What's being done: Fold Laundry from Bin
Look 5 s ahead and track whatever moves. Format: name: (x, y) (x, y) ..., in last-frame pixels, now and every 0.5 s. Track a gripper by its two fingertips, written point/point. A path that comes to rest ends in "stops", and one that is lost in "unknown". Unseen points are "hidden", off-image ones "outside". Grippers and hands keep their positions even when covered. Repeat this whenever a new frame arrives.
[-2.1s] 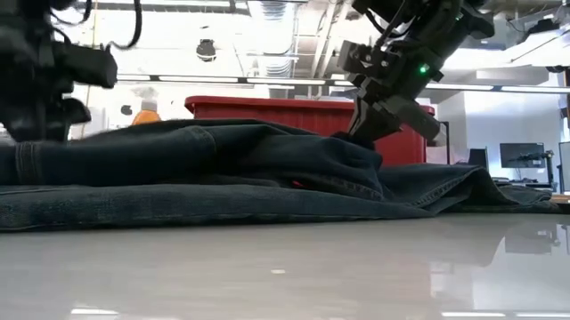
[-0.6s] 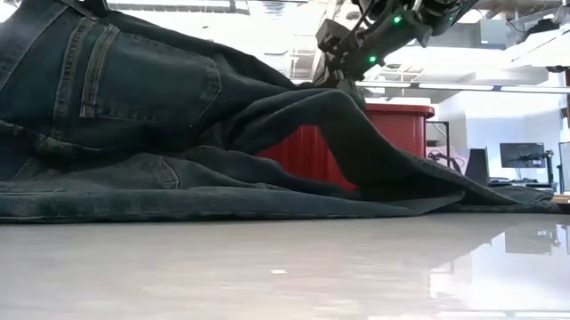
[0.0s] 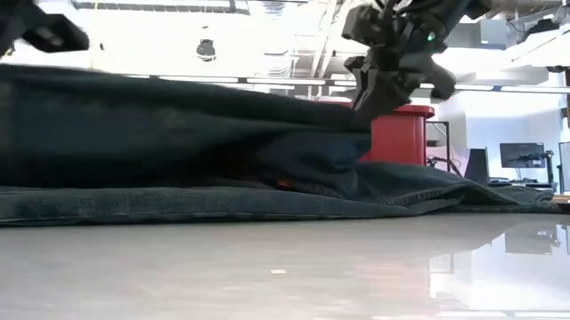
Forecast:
dark blue jeans: (207, 160) (211, 167) (194, 157) (175, 143) (166, 136) (160, 134) (157, 133) (168, 138) (191, 155) (214, 172) (214, 173)
right gripper: (353, 123)/(357, 125) (380, 141)/(385, 147) (355, 151)/(360, 159) (333, 114)/(343, 129) (319, 119)/(330, 134) (289, 136)/(296, 150) (268, 142)/(276, 156) (279, 172)/(287, 177) (312, 149)/(318, 154) (345, 126)/(350, 131) (335, 78)/(340, 84)

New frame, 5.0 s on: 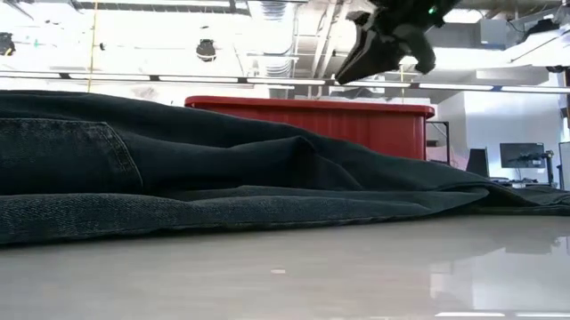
dark blue jeans: (214, 173) (214, 173) (214, 172) (214, 163) (216, 159) (221, 174) (231, 187) (242, 192) (243, 194) (245, 200) (245, 203)
right gripper: (335, 78)/(340, 84) (324, 131)/(330, 140) (309, 130)/(315, 137) (320, 109)/(326, 115) (342, 101)/(348, 106) (409, 146)/(416, 150) (463, 167)/(478, 172) (456, 120)/(476, 126) (411, 92)/(421, 98) (402, 170)/(413, 177) (416, 208)/(427, 214)

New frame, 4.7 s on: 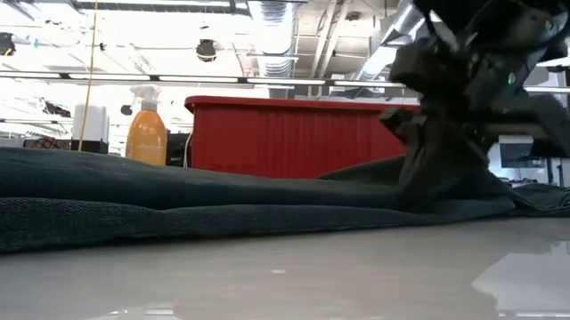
dark blue jeans: (246, 202) (245, 205) (245, 207) (249, 206) (253, 204) (253, 204) (254, 204) (253, 202) (252, 199) (244, 196) (234, 195)
right gripper: (398, 201)/(410, 209) (428, 213)/(438, 218) (444, 220)/(452, 223) (430, 148)/(437, 152) (412, 102)/(418, 107) (393, 145)/(398, 149) (433, 129)/(437, 132) (438, 148)/(443, 151) (443, 167)/(448, 169) (447, 190)/(454, 191) (445, 176)/(451, 178)

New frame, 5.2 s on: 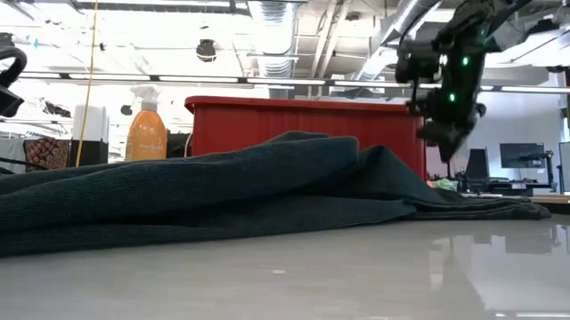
dark blue jeans: (232, 196) (232, 196) (233, 196) (250, 182) (264, 178) (300, 179) (315, 177) (318, 176) (318, 176) (318, 177) (305, 183)
right gripper: (443, 161)/(447, 163) (429, 177)/(436, 178) (423, 184)/(430, 185) (406, 103)/(411, 106) (431, 41)/(438, 45) (488, 79)/(496, 82) (529, 102)/(539, 106) (545, 80)/(568, 86) (463, 38)/(468, 41) (466, 101)/(483, 100) (480, 121)/(494, 121)

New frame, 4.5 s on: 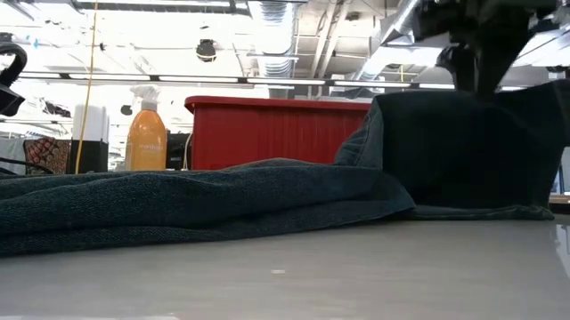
dark blue jeans: (318, 177) (305, 183) (292, 188) (282, 193) (282, 192) (283, 191) (283, 191) (260, 199) (250, 201) stops
right gripper: (466, 101)/(483, 100) (480, 121)/(494, 121) (494, 140)/(506, 141) (504, 150)/(513, 152) (498, 123)/(507, 125) (493, 95)/(500, 99) (466, 142)/(473, 145) (445, 186)/(452, 187) (436, 187)/(446, 188) (438, 179)/(449, 180) (444, 187)/(454, 188)

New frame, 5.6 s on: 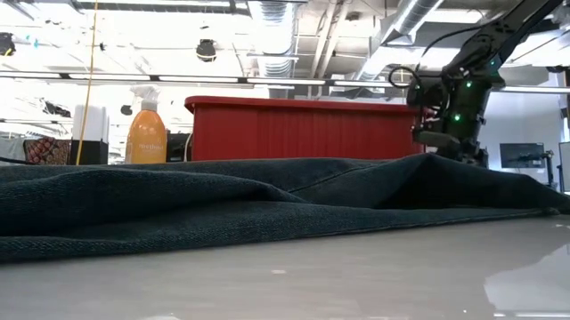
right gripper: (444, 189)/(451, 190) (427, 155)/(432, 158) (436, 165)/(441, 166) (481, 165)/(492, 162) (490, 178)/(508, 179) (503, 194)/(511, 195) (539, 187)/(546, 187) (541, 171)/(555, 172) (510, 152)/(530, 156) (463, 159)/(471, 161) (476, 189)/(487, 190)

